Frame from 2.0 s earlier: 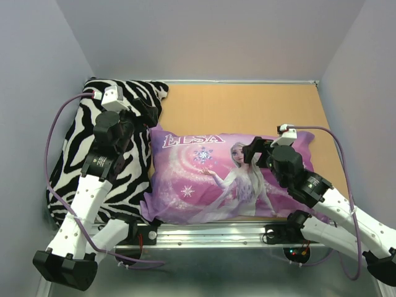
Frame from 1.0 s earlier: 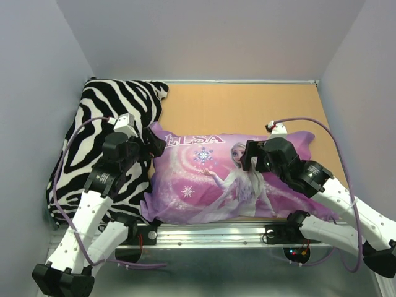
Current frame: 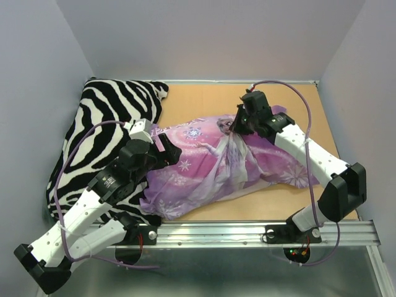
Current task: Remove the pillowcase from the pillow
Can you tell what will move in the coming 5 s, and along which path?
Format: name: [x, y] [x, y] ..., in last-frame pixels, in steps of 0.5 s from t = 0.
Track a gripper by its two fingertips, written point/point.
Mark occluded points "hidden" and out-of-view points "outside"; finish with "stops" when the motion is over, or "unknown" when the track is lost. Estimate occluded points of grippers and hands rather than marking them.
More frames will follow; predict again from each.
pink and purple Elsa pillowcase: [225, 161] [230, 155] [236, 153] [237, 152] [236, 150] [230, 146] [242, 153] [236, 137] [238, 129] [236, 131] [234, 121]
robot's left gripper: [161, 153]/[180, 150] [166, 165]/[186, 162] [168, 169]/[187, 166] [181, 156]/[181, 156] [180, 150]/[180, 150] [179, 147]/[179, 147] [177, 139]/[177, 139] [189, 124]/[189, 124] [183, 102]/[193, 96] [177, 109]/[191, 101] [158, 100]/[177, 91]
robot's right gripper: [231, 128]/[231, 128] [242, 122]/[242, 122] [246, 122]/[246, 122] [250, 118]/[270, 124] [267, 152]/[287, 163] [270, 158]/[275, 161] [299, 108]/[299, 108] [257, 94]/[257, 94] [238, 83]/[249, 88] [243, 57]/[260, 64] [229, 102]/[248, 104]

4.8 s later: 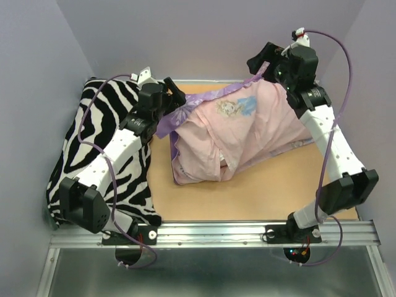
pink and purple Elsa pillowcase: [233, 128] [236, 114] [236, 114] [235, 120] [233, 127] [233, 129] [233, 128] [234, 124] [239, 124] [246, 126] [253, 131]
white pillow: hidden [235, 111] [235, 111] [234, 116] [233, 123] [233, 124] [233, 123] [235, 120] [242, 118] [251, 122] [257, 128]
robot's left gripper: [167, 103]/[184, 94] [165, 113]/[185, 106] [182, 124]/[198, 121] [182, 141]/[182, 141] [191, 168]/[191, 168] [190, 169]/[190, 169] [189, 170]/[189, 170] [199, 164]/[199, 164] [210, 178]/[210, 178] [208, 177]/[208, 177] [199, 161]/[212, 160]
robot's right gripper: [246, 62]/[264, 68] [216, 126]/[235, 125] [228, 131]/[232, 132] [246, 130]/[246, 130] [206, 143]/[220, 138] [200, 158]/[219, 149] [210, 149]/[210, 149] [213, 131]/[213, 131] [221, 119]/[221, 119] [242, 120]/[242, 120] [256, 134]/[256, 134]

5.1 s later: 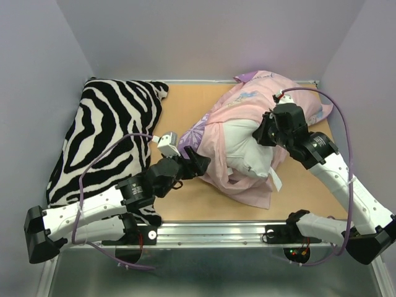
white pillow: [257, 129] [257, 129] [257, 129] [257, 129] [257, 129] [256, 128] [255, 127] [253, 127] [253, 127] [251, 125] [247, 125]
robot's left gripper: [194, 160]/[209, 158] [186, 139]/[204, 136] [179, 126]/[179, 126] [184, 129]/[196, 127] [196, 131]/[207, 131] [196, 127]/[196, 127] [171, 130]/[171, 130] [173, 125]/[181, 121] [191, 129]/[202, 127] [189, 126]/[189, 126] [195, 124]/[195, 124]
robot's right gripper: [255, 133]/[255, 133] [254, 132]/[254, 132] [255, 131]/[255, 131] [256, 132]/[256, 132] [255, 132]/[255, 132] [255, 131]/[255, 131] [270, 120]/[270, 120] [272, 118]/[272, 118] [267, 119]/[267, 119] [267, 120]/[267, 120] [266, 115]/[266, 115]

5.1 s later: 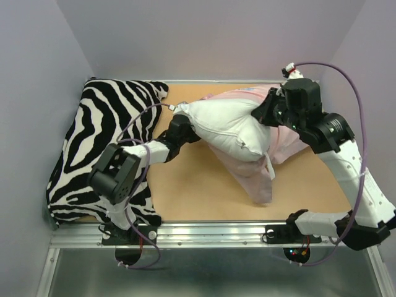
pink and purple Elsa pillowcase: [261, 135] [258, 127] [262, 124] [266, 125] [263, 123] [261, 121] [258, 121] stops
white pillow: [245, 125] [244, 116] [244, 116] [244, 120] [244, 119] [242, 117] [240, 117] [240, 115] [240, 117] [240, 117] [235, 114]
robot's left gripper: [204, 130]/[204, 130] [195, 126]/[206, 121] [176, 135]/[190, 126] [186, 142]/[198, 131] [193, 132]/[204, 122] [197, 124]/[207, 117] [193, 124]/[202, 118] [199, 115]/[200, 115] [193, 118]/[194, 117] stops
robot's right gripper: [254, 111]/[254, 111] [247, 100]/[247, 100] [233, 104]/[233, 104] [214, 117]/[214, 117] [213, 114]/[213, 114] [210, 114]/[210, 114] [203, 119]/[203, 119] [201, 120]/[202, 120] [203, 121]/[219, 120] [242, 115]/[261, 119] [256, 119]/[259, 120]

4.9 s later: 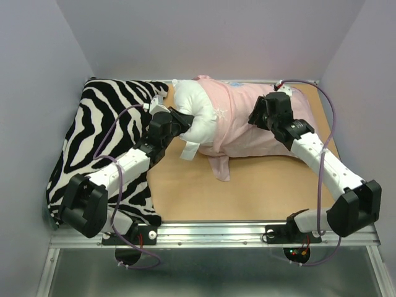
pink and purple Elsa pillowcase: [257, 120] [254, 122] [251, 123] [253, 123] [262, 119] [270, 118] [271, 119] [251, 118] [240, 127] [243, 140] [251, 147]
white pillow: [240, 117] [215, 104] [209, 104] [218, 102] [228, 96] [233, 93] [231, 93] [226, 88] [228, 81] [243, 82] [256, 95]
robot's left gripper: [190, 117]/[192, 116] [168, 100]/[170, 99] [162, 106]/[163, 105] [183, 98]/[185, 97] [193, 89]/[194, 88] [199, 87]/[201, 86] [202, 90]/[204, 90] [182, 76]/[195, 71] [136, 61]/[149, 50] [179, 77]/[190, 71] [191, 68]/[199, 68]
robot's right gripper: [251, 116]/[263, 120] [281, 108]/[281, 108] [277, 113]/[277, 113] [266, 104]/[280, 110] [228, 106]/[248, 98] [200, 131]/[220, 114] [202, 115]/[222, 101] [210, 92]/[210, 92] [233, 71]/[233, 71] [255, 68]/[255, 68] [274, 89]/[274, 89]

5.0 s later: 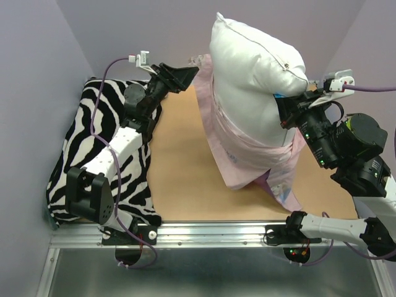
pink and purple Elsa pillowcase: [251, 147] [253, 147] [255, 155] [253, 149] [237, 155] [230, 157] [227, 158] [228, 157] [229, 154] [226, 150] [211, 136]
white pillow: [256, 95] [256, 95] [256, 91] [253, 79] [239, 82] [228, 84] [224, 85] [226, 83] [232, 79] [240, 78] [258, 76]
robot's left gripper: [189, 68]/[197, 67] [209, 77]/[211, 77] [222, 99]/[222, 99] [211, 96]/[211, 96] [204, 93]/[214, 92] [197, 123]/[212, 121] [214, 173]/[229, 173] [217, 182]/[226, 183] [217, 178]/[233, 180] [208, 169]/[208, 169] [163, 133]/[163, 133]
robot's right gripper: [275, 89]/[275, 89] [273, 89]/[273, 89] [270, 82]/[270, 82] [263, 61]/[263, 61] [238, 51]/[238, 51] [210, 55]/[210, 55] [216, 53]/[216, 53] [221, 48]/[221, 48] [227, 47]/[227, 47] [243, 40]/[243, 40] [290, 26]/[290, 26]

